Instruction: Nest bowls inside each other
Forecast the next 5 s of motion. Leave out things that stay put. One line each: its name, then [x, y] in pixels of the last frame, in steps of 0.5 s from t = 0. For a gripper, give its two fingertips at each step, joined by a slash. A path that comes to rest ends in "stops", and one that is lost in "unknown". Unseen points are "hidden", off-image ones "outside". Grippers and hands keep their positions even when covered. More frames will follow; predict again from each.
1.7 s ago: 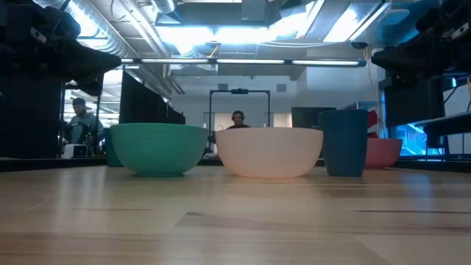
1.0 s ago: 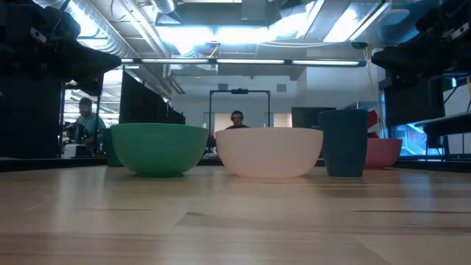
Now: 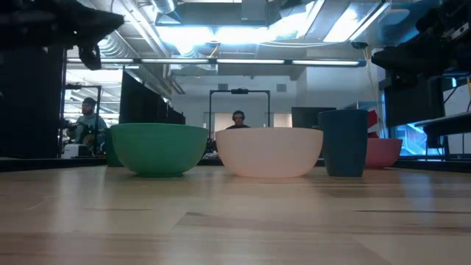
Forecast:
translucent peach bowl: [269, 152] [269, 152] [269, 152] [269, 152] [269, 152] [268, 153] [263, 153] [250, 153] [253, 153] [255, 153] [257, 153]
robot's left gripper: [135, 14]/[134, 12] [230, 50]/[235, 42] [251, 101]/[257, 96] [247, 128]/[253, 125] [240, 141]/[246, 140] [243, 154]/[246, 153] [238, 152]/[238, 152] [228, 151]/[230, 151] [231, 139]/[236, 136] [227, 104]/[229, 100] [170, 11]/outside

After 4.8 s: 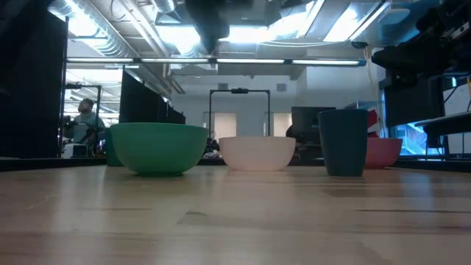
large light pink bowl: hidden hidden hidden hidden hidden [146, 56] [311, 89] [299, 109] [288, 128] [282, 140] [284, 139]
robot's left gripper: [210, 48]/[206, 39] outside [41, 70]/[4, 56] [11, 88]/outside outside [111, 111]/[109, 110] [268, 128]/[269, 128] [249, 149]/[249, 149] [244, 150]/[250, 148] [249, 110]/[258, 104] [227, 86]/[234, 83]

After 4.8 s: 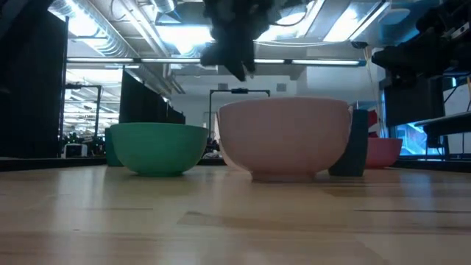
translucent peach bowl: [257, 153] [257, 153] [257, 153] [265, 115] [274, 76] [283, 38] [283, 88] [280, 117] stops
robot's left gripper: [242, 80]/[250, 74] [227, 106]/[234, 103] [223, 137]/[230, 135] [231, 156]/[234, 155] [244, 107]/[244, 107] [253, 85]/[253, 85] [261, 123]/[261, 123] [257, 120]/[262, 113] [237, 111]/[244, 106] [198, 116]/[196, 112] [186, 137]/[181, 135]
robot's right gripper: [377, 53]/[376, 53] [373, 54]/[372, 55] [366, 71]/[366, 72] [365, 81]/[365, 83] [368, 81]/[368, 82] [377, 80]/[376, 82] [380, 80]/[380, 81] [380, 80]/[380, 81] [380, 81]/[379, 82] [382, 82]/[382, 83] [382, 84]/[382, 86]

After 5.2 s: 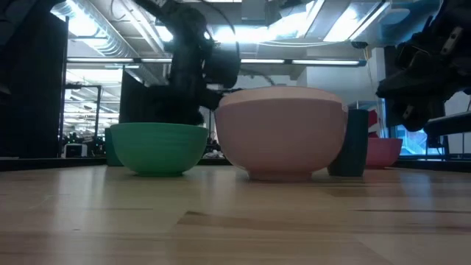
green bowl: [159, 149] [223, 109] [287, 69] [287, 109] [284, 113] [284, 113] [284, 113] [284, 113] [284, 110] stops
dark pink bowl: [372, 153] [372, 153] [372, 153] [372, 153] [372, 153] [372, 153] [372, 153] [338, 112] [292, 62] [288, 78] [288, 87]
robot's left gripper: [177, 154]/[172, 153] [190, 88]/[190, 88] [261, 97]/[261, 97] [262, 120]/[267, 114] [244, 94]/[251, 84] [223, 81]/[224, 73] [187, 79]/[189, 72] [182, 78]/[183, 71] [181, 78]/[184, 71] [172, 80]/[176, 73] [171, 80]/[175, 73]
robot's right gripper: [382, 87]/[381, 88] [381, 87]/[380, 88] [381, 87]/[381, 88] [379, 87]/[379, 89] [363, 74]/[363, 75] [359, 113]/[363, 115] [357, 147]/[361, 146] [346, 119]/[346, 119] [290, 38]/[290, 38] [298, 80]/[298, 80] [301, 47]/[293, 60]

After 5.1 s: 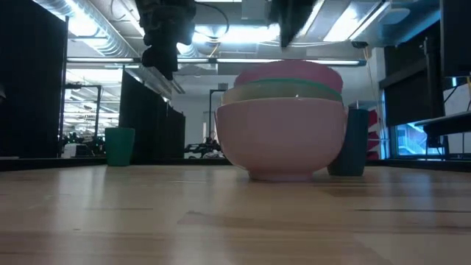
dark pink bowl: [288, 88] [288, 88] [288, 88] [288, 88] [288, 88] [288, 88] [288, 92] [288, 104] stops
small orange bowl: hidden hidden hidden hidden hidden hidden [311, 50] [288, 88] hidden hidden hidden
robot's left gripper: [170, 80]/[174, 73] [166, 81]/[169, 73] [173, 77]/[175, 69] [174, 76]/[176, 67] [173, 76]/[176, 67] [175, 75]/[178, 67] [179, 74]/[182, 66] [179, 74]/[183, 66] [180, 74]/[183, 66] [175, 78]/[178, 72] [125, 104]/[132, 107]
robot's right gripper: [303, 36]/[295, 50] [353, 45]/[345, 54] outside outside outside outside [300, 57]/[300, 57] [278, 106]/[278, 106] [264, 88]/[264, 97] [229, 58]/[230, 73] [230, 62]/[232, 76]

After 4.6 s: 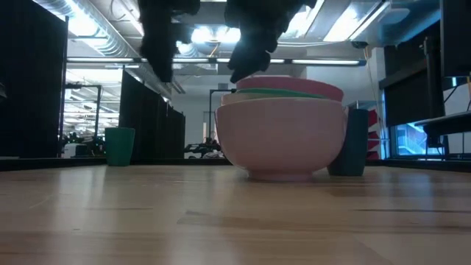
green cup: [119, 146] [119, 146] [119, 146] [117, 146] [171, 106] [251, 46] [290, 38] [308, 60] [325, 82] [328, 86] [335, 90]
robot's left gripper: [163, 83]/[167, 83] [126, 108]/[133, 111] [128, 117]/[136, 119] [125, 138]/[130, 139] [173, 116]/[173, 116] [261, 32]/[261, 32] [304, 25]/[304, 25] [320, 58]/[320, 58] [322, 76]/[322, 76] [319, 79]/[319, 78] [316, 82]/[319, 77]
robot's right gripper: [230, 61]/[232, 75] [230, 62]/[232, 76] [230, 63]/[233, 76] [237, 66]/[239, 78] [276, 42]/[277, 50] [344, 38]/[344, 51] [371, 40]/[370, 56] [372, 42]/[372, 58] stops

